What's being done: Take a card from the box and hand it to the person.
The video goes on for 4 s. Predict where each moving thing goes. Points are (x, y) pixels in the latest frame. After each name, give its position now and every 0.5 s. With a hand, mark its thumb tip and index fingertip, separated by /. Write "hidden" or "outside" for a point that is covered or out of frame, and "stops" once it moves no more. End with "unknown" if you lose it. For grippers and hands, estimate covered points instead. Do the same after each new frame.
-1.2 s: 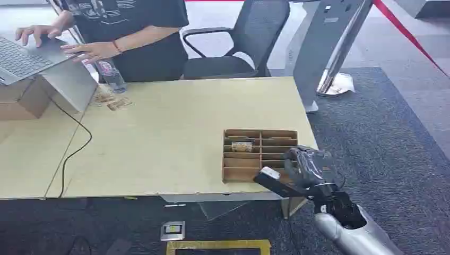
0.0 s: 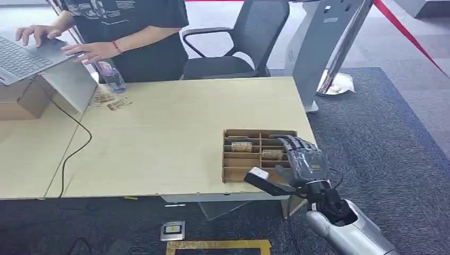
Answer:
small card: (281, 137) (281, 137) (281, 137) (281, 137) (281, 137) (281, 137) (287, 121) (298, 94) (309, 67)
robot hand: (277, 167)/(278, 138) (274, 157)/(277, 129) (274, 152)/(276, 132) (279, 145)/(278, 127) (280, 142)/(278, 127) (280, 141)/(278, 131) (289, 125)/(287, 117) (303, 98)/(301, 91) (318, 72)/(316, 65)
human hand on the right: (62, 48)/(64, 53) (62, 49)/(65, 54) (62, 49)/(65, 54) (62, 49)/(65, 54) (62, 49)/(64, 54) (61, 49)/(64, 54) (120, 52)/(120, 57) (217, 57)/(214, 64) (314, 62)/(307, 70)

